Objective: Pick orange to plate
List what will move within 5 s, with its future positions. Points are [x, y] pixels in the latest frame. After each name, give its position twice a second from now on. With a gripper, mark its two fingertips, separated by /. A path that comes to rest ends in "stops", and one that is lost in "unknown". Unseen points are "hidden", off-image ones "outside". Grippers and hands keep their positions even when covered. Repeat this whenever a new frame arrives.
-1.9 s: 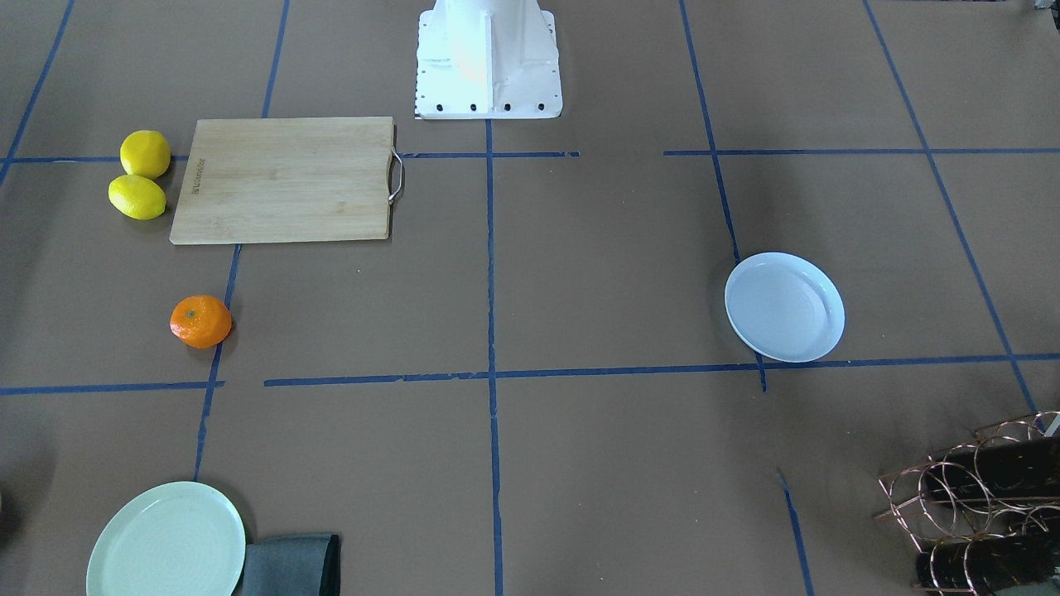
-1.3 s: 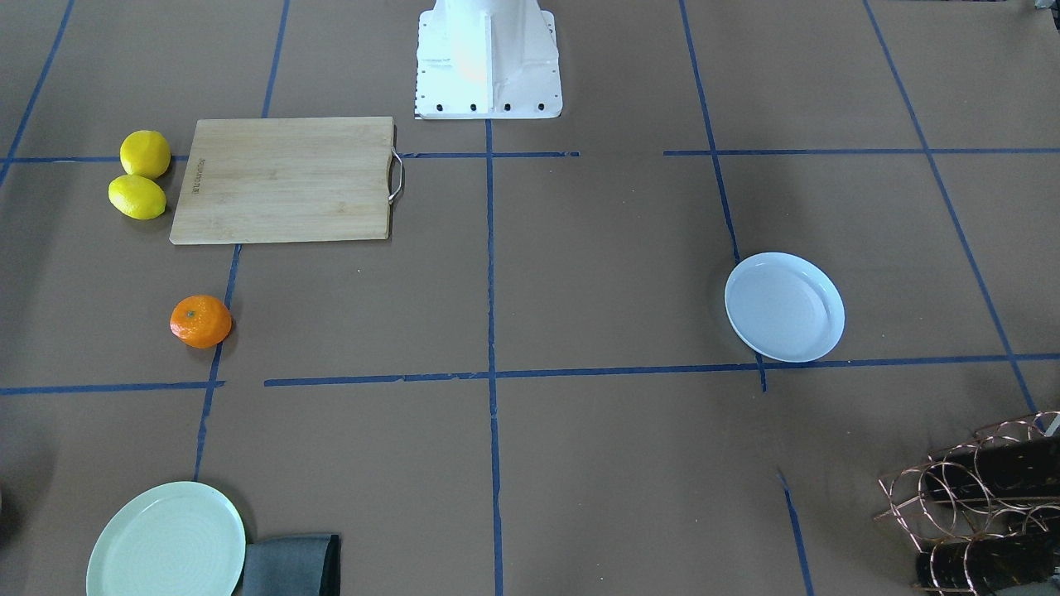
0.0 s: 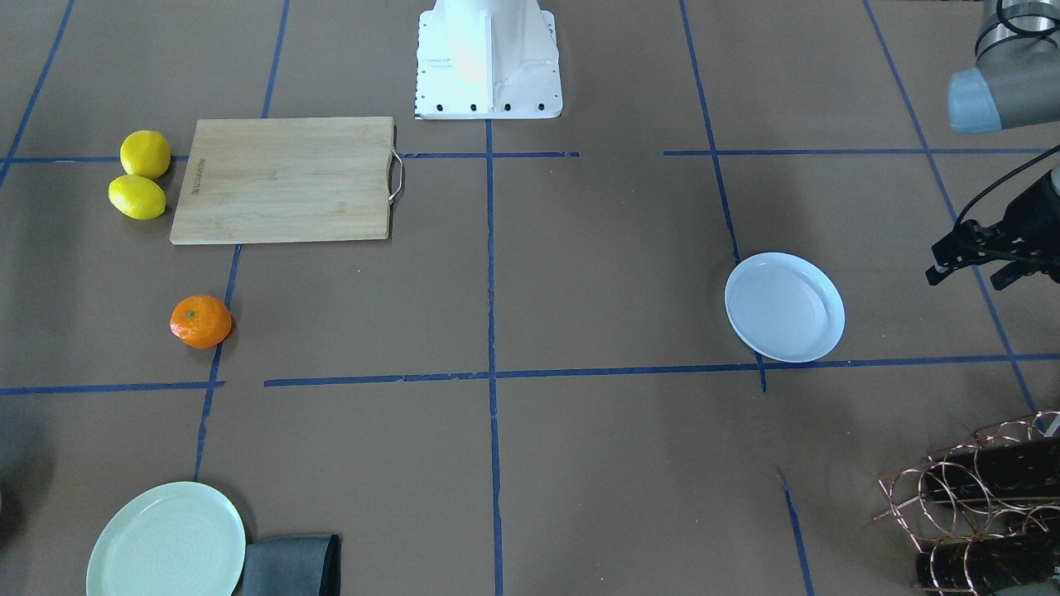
pale blue plate: [783, 306] [783, 306] [783, 306] [783, 307] [781, 307] [779, 308] [746, 312] [680, 321] [615, 327] [562, 320] [508, 314]
robot's left gripper: [991, 286]/[929, 280] [909, 292]/[854, 296] [876, 297]/[825, 303] [862, 297]/[818, 302] [855, 298]/[818, 302] [835, 301]/[830, 302] [833, 291]/[831, 292] [815, 313]/[814, 313] [656, 299]/[655, 299] [564, 287]/[563, 288] [544, 283]/[542, 284]
robot's right gripper: outside outside outside outside outside outside outside outside [5, 294]/outside [74, 307]/[7, 310] [99, 309]/[32, 311]

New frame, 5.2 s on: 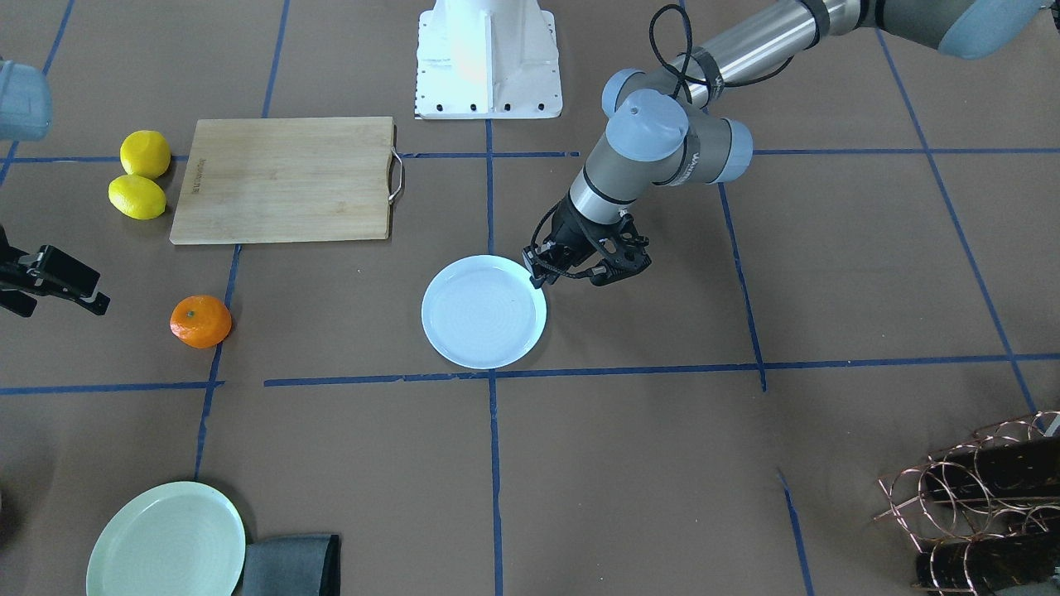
orange: [200, 321] [200, 321] [200, 321] [200, 321] [200, 321] [203, 321] [242, 315] [282, 309] [339, 307] [418, 308] [485, 310]
robot's left gripper: [548, 281]/[538, 284] [589, 281]/[546, 293] [624, 282]/[577, 293] [639, 284]/[592, 295] [648, 279]/[602, 289] [650, 278]/[603, 288] [661, 275]/[616, 285] [743, 271]/[690, 277] [859, 270]/[794, 268] [909, 262]/[841, 252] [983, 259]/[910, 248]
robot's right gripper: [104, 309]/[37, 311] [154, 316]/[87, 315] [216, 314]/[150, 315] [224, 314]/[159, 315] [232, 313]/[168, 315] [237, 318]/[175, 320] [240, 326]/[189, 328] [283, 315]/[230, 321] [382, 295]/[332, 302] [473, 295]/[424, 303] [509, 308]/[462, 315]

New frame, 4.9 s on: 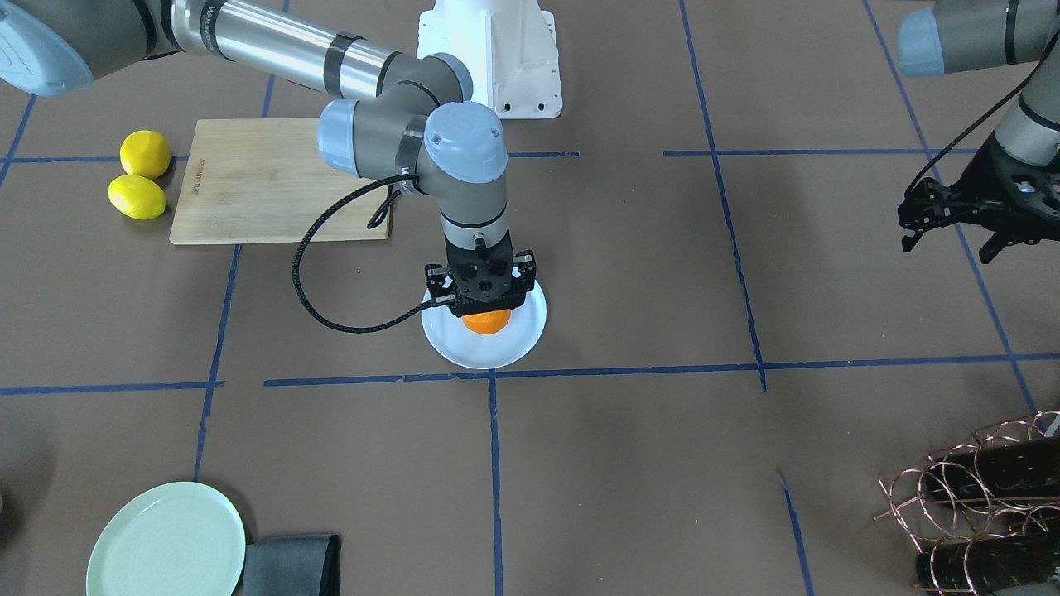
robot's left gripper: [973, 259]/[901, 248] [1007, 256]/[934, 247] [1032, 257]/[958, 250] outside/[1012, 248] outside outside stops
robot's right gripper: [508, 307]/[461, 314] [509, 308]/[461, 314] [512, 297]/[451, 305] [401, 273]/[329, 285] [202, 274]/[122, 294] [11, 266]/outside outside outside outside outside outside

